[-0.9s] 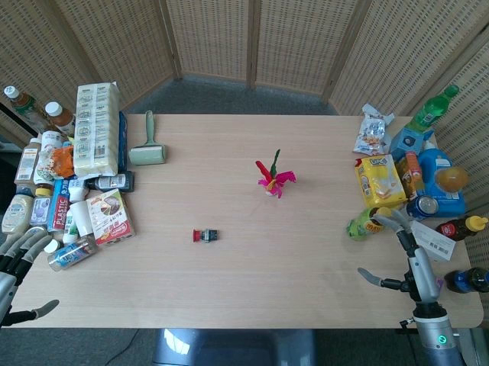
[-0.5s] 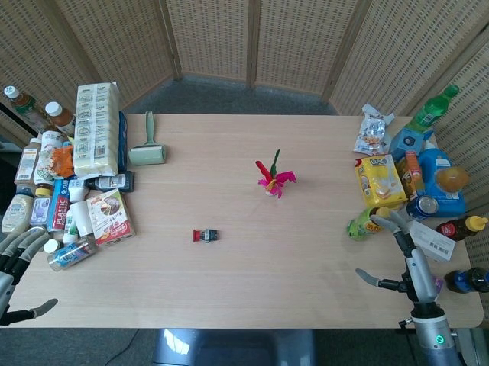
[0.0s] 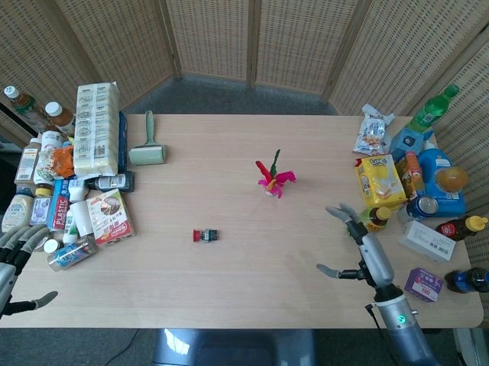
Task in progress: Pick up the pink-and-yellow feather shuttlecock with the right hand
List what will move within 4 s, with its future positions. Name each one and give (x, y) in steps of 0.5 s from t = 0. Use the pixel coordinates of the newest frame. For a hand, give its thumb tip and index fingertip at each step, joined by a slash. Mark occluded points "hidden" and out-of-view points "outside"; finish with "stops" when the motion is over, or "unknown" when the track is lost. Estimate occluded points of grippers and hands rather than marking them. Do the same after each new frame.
pink-and-yellow feather shuttlecock: (274, 178) (274, 178) (274, 178) (274, 178) (274, 178) (275, 178) (280, 189) (280, 181) (280, 167)
left robot hand: (57, 293)/(49, 229) (54, 287)/(46, 223) (56, 285)/(46, 223) (54, 283)/(44, 221) (53, 280)/(42, 219) (52, 279)/(40, 218) (52, 279)/(40, 218) (53, 281)/(41, 219) (51, 283)/(39, 220)
right robot hand: (317, 265)/(326, 208) (285, 242)/(294, 191) (285, 225)/(297, 184) (275, 208)/(290, 170) (265, 196)/(282, 161) (262, 188)/(277, 162) (260, 183)/(275, 169) (258, 177)/(273, 160) (254, 165)/(270, 140)

